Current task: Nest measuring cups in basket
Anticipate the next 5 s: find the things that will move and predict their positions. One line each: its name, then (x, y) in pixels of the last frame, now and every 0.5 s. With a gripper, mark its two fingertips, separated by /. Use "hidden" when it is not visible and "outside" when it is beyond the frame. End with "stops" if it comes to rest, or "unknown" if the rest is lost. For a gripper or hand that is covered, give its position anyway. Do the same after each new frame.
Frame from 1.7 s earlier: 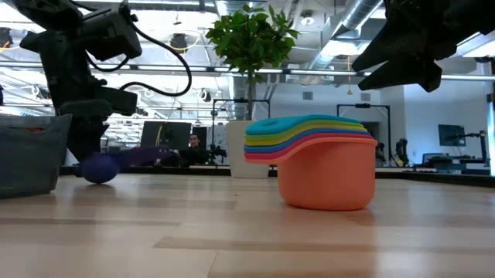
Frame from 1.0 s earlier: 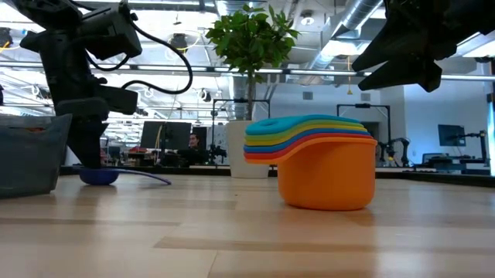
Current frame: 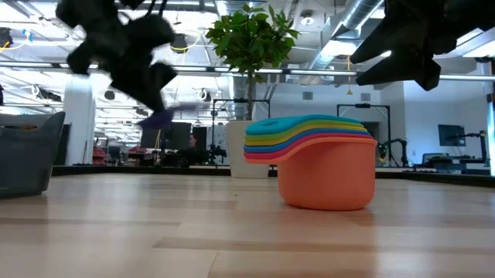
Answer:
purple measuring cup: (163, 117) (239, 84) (269, 48) (281, 62) (290, 90) (300, 117) (302, 123) stops
robot's left gripper: (164, 117)/(164, 117) (245, 82)/(245, 82) (301, 20)/(301, 20) (327, 71)/(327, 71) (330, 65)/(329, 65) (338, 84)/(327, 89) (344, 30)/(336, 30) (271, 24)/(271, 23) (239, 71)/(239, 51) (231, 125)/(242, 72) (233, 145)/(243, 102)
robot's right gripper: (352, 61)/(359, 84) (350, 63)/(359, 87) (358, 73)/(368, 96) (359, 74)/(368, 97) (358, 77)/(368, 98) (359, 78)/(369, 100) (359, 77)/(368, 99) (344, 73)/(353, 98) (344, 83)/(353, 108) (343, 85)/(352, 110) (337, 87)/(347, 110)

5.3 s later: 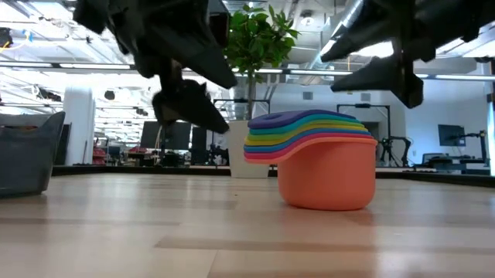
purple measuring cup: (302, 123) (302, 123) (300, 123) (297, 125) (295, 126) (312, 125) (314, 125) (310, 124) (308, 124) (326, 123) (357, 119)
teal measuring cup: (305, 130) (305, 130) (304, 130) (303, 132) (301, 133) (314, 131) (316, 131) (312, 131) (310, 132) (328, 131) (354, 126)
yellow measuring cup: (307, 137) (307, 137) (307, 138) (306, 139) (305, 140) (316, 138) (319, 138) (314, 137) (313, 138) (331, 138) (355, 135)
blue measuring cup: (309, 145) (309, 145) (309, 146) (309, 147) (308, 148) (319, 146) (322, 146) (317, 145) (317, 145) (335, 145) (357, 144)
red measuring cup: (312, 153) (312, 153) (312, 153) (311, 155) (311, 156) (321, 154) (325, 154) (320, 152) (320, 152) (338, 153) (359, 153)
orange measuring cup: (322, 171) (322, 171) (322, 172) (322, 172) (322, 172) (333, 171) (336, 171) (334, 170) (336, 168) (355, 170) (375, 173)
robot's left gripper: (230, 128)/(235, 84) (169, 84)/(156, 49) (127, 61)/(67, 37) (142, 113)/(106, 118) (168, 94)/(120, 92) (168, 131)/(116, 139) (177, 97)/(111, 87) (176, 100)/(111, 88) (176, 100)/(111, 89) (189, 129)/(117, 121) (234, 131)/(163, 125)
robot's right gripper: (322, 62)/(332, 92) (336, 3)/(345, 46) outside/(323, 40) outside/(338, 86) (293, 106)/(344, 174) (244, 121)/(304, 207) (245, 104)/(294, 183) (242, 99)/(280, 166) (254, 110)/(277, 153) (283, 129)/(312, 172) (313, 123)/(355, 186)

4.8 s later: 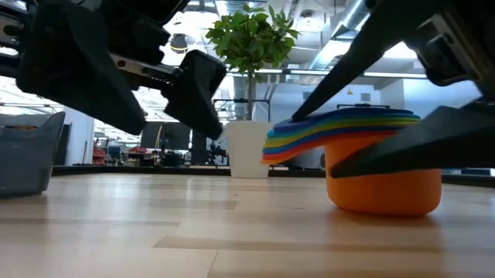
purple measuring cup: (352, 119) (362, 119) (362, 119) (359, 119) (343, 120) (343, 120) (345, 121) (338, 122) (323, 123) (301, 124) (296, 124)
teal measuring cup: (353, 126) (355, 127) (357, 127) (354, 127) (344, 128) (345, 129) (346, 129) (340, 129) (325, 130) (301, 131) (296, 131)
yellow measuring cup: (355, 134) (356, 136) (357, 136) (356, 136) (346, 136) (347, 137) (348, 137) (343, 137) (326, 138) (300, 138) (295, 138)
blue measuring cup: (357, 143) (358, 144) (359, 144) (357, 144) (349, 145) (350, 146) (350, 146) (346, 146) (328, 146) (298, 145) (292, 145)
red measuring cup: (360, 152) (359, 153) (360, 153) (359, 153) (352, 153) (352, 154) (352, 154) (350, 154) (330, 153) (297, 153) (290, 153)
orange measuring cup: (376, 173) (374, 173) (374, 173) (372, 173) (365, 172) (361, 172) (360, 172) (360, 172) (334, 171) (290, 170) (282, 170)
robot's left gripper: (215, 130)/(142, 123) (252, 121)/(190, 114) (257, 125)/(210, 109) (265, 154)/(211, 139) (277, 128)/(211, 100) (282, 132)/(216, 106) (283, 157)/(228, 144) (285, 151)/(223, 132) (287, 147)/(227, 126) (287, 145)/(226, 120) (254, 152)/(206, 139)
robot's right gripper: (302, 121)/(338, 177) (362, 97)/(408, 169) (402, 88)/(432, 124) (390, 118)/(413, 141) (353, 122)/(377, 144) (383, 118)/(408, 143) (372, 131)/(397, 154) (357, 140)/(381, 160) (345, 150)/(368, 167) (362, 136)/(387, 155) (382, 84)/(424, 127)

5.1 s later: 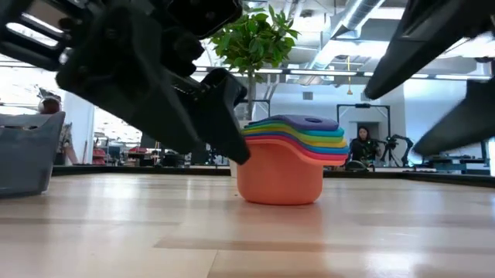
yellow measuring cup: (295, 138) (295, 138) (285, 138) stops
robot's left gripper: (247, 156)/(195, 143) (218, 158)/(165, 152) (212, 157)/(165, 154) (219, 151)/(172, 145) (215, 101)/(182, 83) (171, 98)/(139, 79) (185, 92)/(170, 68) (191, 92)/(176, 73) (211, 116)/(207, 104) (204, 121)/(194, 99) (220, 121)/(214, 114)
robot's right gripper: (370, 96)/(417, 153) (317, 99)/(337, 170) (290, 99)/(309, 173) (302, 105)/(328, 181) (322, 83)/(342, 164) (318, 64)/(340, 148) (327, 101)/(347, 170) (305, 91)/(324, 163) (296, 95)/(320, 171) (305, 99)/(333, 179) (290, 117)/(319, 192)

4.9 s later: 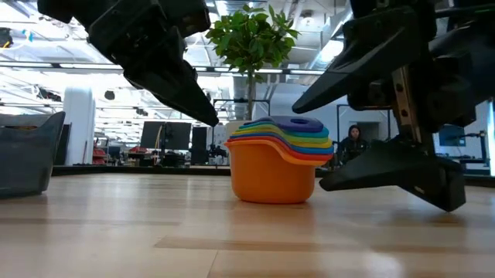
purple measuring cup: (288, 125) (288, 125) (288, 125) (288, 123) (288, 114) (288, 106) (285, 100) (246, 72) hidden hidden hidden
teal measuring cup: (287, 131) (287, 131) (287, 131) (287, 130) (287, 122) (287, 114) (285, 109) (246, 81) hidden hidden hidden
yellow measuring cup: (285, 138) (285, 138) (285, 138) (285, 137) (285, 129) (286, 122) (285, 118) (246, 90) hidden hidden hidden
blue measuring cup: (283, 145) (283, 145) (283, 145) (283, 144) (285, 137) (286, 131) (285, 127) (246, 100) hidden hidden hidden
red measuring cup: (281, 153) (281, 153) (281, 153) (281, 152) (283, 146) (285, 140) (284, 137) (246, 110) hidden hidden hidden
orange measuring cup: (274, 170) (274, 170) (274, 170) (275, 169) (279, 165) (283, 161) (285, 159) (246, 133) (203, 88) (174, 41) (131, 2)
robot's left gripper: (219, 120)/(214, 113) (222, 141)/(211, 141) (233, 137)/(228, 138) (226, 142)/(221, 135) (242, 158)/(249, 153) (240, 160)/(248, 156) (240, 163)/(247, 159) (211, 57)/(211, 34) (151, 16)/outside (142, 23)/(129, 6) outside
robot's right gripper: (295, 116)/(323, 192) (277, 103)/(304, 181) (277, 103)/(302, 176) (278, 97)/(307, 177) (265, 92)/(294, 192) (270, 116)/(292, 186) (277, 138)/(286, 168) (253, 97)/(260, 128) outside/(136, 29) outside outside

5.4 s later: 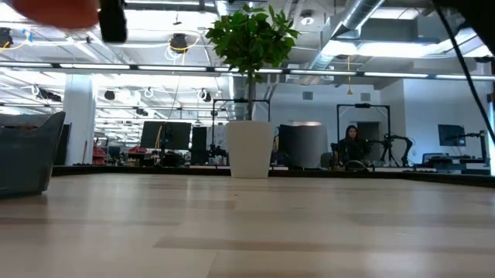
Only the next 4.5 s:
orange measuring cup: (54, 0) (5, 27) (0, 40) (0, 79) (0, 82) (0, 94) (7, 107) (13, 126) (13, 133) (15, 136)
gray plastic basket: (22, 155) (22, 155) (22, 155) (22, 155) (22, 155) (24, 156) (26, 156) (29, 158) stops
robot's left gripper: outside (124, 11)/outside (124, 11)/outside (126, 15)/outside stops

